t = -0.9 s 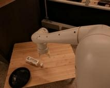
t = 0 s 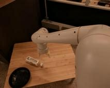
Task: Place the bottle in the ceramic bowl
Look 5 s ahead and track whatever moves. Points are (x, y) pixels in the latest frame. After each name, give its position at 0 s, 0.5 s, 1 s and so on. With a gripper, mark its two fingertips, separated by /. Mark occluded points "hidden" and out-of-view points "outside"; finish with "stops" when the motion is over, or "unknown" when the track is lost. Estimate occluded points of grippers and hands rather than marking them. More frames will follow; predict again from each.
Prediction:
plastic bottle with white label: (34, 62) (34, 62) (34, 62) (34, 62) (34, 62) (34, 62) (34, 62) (34, 62) (34, 62) (33, 62) (32, 64)
robot's right gripper: (39, 57)/(49, 56) (39, 57)/(49, 56) (39, 57)/(49, 56) (39, 57)/(49, 56) (38, 57)/(49, 55) (34, 58)/(43, 53) (33, 58)/(38, 51) (30, 62)/(36, 54) (30, 65)/(35, 57) (30, 67)/(35, 59) (29, 68)/(34, 61)

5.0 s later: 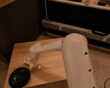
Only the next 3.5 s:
plastic bottle with white label: (32, 64) (31, 65) (32, 62) (29, 60) (18, 68) (17, 74) (18, 74) (20, 79)
robot's right gripper: (29, 68)/(34, 61) (30, 67)/(32, 64) (33, 62)/(33, 62) (32, 59)/(32, 58) (21, 67)/(21, 66) (18, 77)/(18, 72) (19, 79)/(20, 69) (19, 79)/(20, 69)

